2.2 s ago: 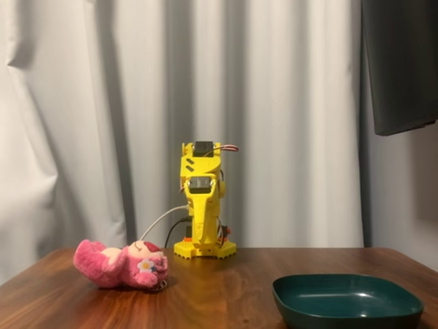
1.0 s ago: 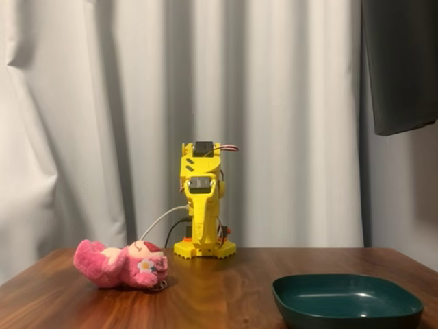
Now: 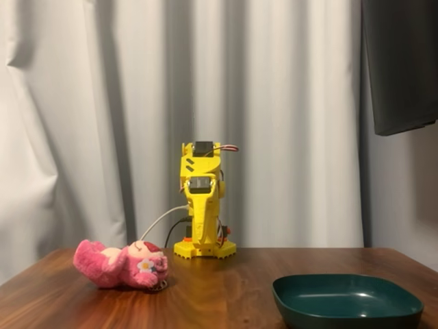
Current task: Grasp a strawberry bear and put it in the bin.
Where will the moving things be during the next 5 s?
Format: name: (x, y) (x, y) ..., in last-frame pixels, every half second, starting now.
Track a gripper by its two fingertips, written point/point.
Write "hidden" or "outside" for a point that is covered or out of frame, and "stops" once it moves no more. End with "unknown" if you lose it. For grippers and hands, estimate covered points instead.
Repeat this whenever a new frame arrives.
yellow robot gripper: (200, 243)/(201, 247) (189, 236)/(191, 243) (178, 229)/(181, 238) (169, 211)/(174, 226) (154, 184)/(167, 207) (123, 195)/(153, 214) (126, 216)/(155, 236) (94, 227)/(140, 250) (88, 239)/(141, 259) (91, 251)/(146, 267) (90, 262)/(141, 270)

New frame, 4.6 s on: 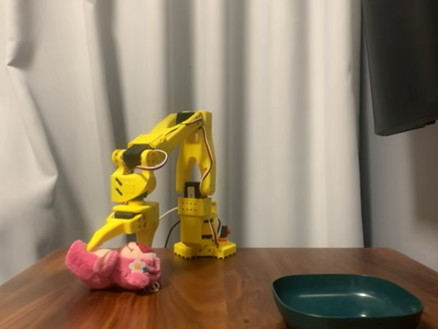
pink plush bear: (114, 267) (113, 267) (120, 265) (177, 229) (235, 193) (292, 157) (309, 208) (345, 213) (337, 201) (381, 271) (390, 291)
yellow robot gripper: (88, 250)/(144, 269) (91, 265)/(140, 271) (108, 279)/(131, 271) (174, 241)/(183, 237) (240, 204)/(235, 203) (306, 167)/(286, 169) (325, 224)/(307, 221) (365, 228)/(343, 227) (362, 209)/(336, 221) (364, 173)/(326, 224) (306, 202)/(293, 219)

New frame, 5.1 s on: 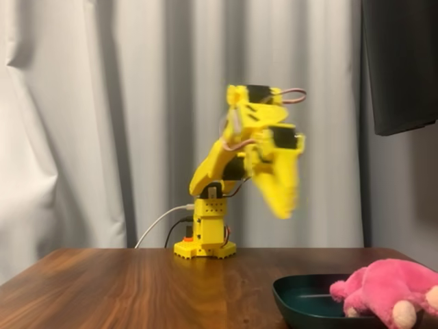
yellow robot gripper: (292, 212)/(285, 218) (234, 175)/(232, 180) (189, 153)/(191, 156) (191, 191)/(193, 194) (193, 228)/(195, 232) (195, 243)/(197, 247) stops

